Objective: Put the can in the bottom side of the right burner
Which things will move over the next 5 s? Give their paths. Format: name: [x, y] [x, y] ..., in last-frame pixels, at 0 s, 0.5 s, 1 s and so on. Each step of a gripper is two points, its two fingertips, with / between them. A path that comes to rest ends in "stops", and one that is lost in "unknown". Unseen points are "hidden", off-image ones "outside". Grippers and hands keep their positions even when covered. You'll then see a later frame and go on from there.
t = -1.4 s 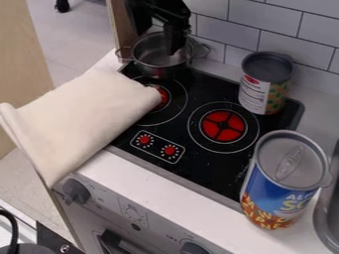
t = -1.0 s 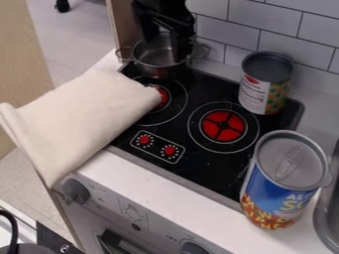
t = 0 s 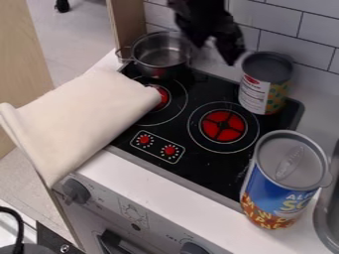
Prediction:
peas and carrots can: [266, 83] [266, 83] [266, 83] [266, 83] [266, 83] [263, 86] [258, 90] [246, 100] [228, 109] [212, 119] [200, 130]
black robot gripper: [199, 47]/[231, 65] [237, 54]/[272, 74] [270, 54]/[308, 75] [271, 41]/[311, 59] [270, 47]/[309, 63] [253, 54]/[294, 67] [244, 60]/[288, 71] [233, 73]/[276, 85] [219, 80]/[261, 99] [206, 90]/[246, 113] [195, 101]/[235, 125]

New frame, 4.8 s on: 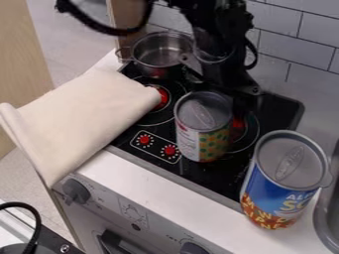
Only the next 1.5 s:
peas and carrots can: [203, 127] [198, 134] [198, 138] [198, 141]
black robot gripper: [198, 98]/[237, 121] [194, 103]/[235, 126] [199, 94]/[240, 116] [203, 85]/[245, 105]

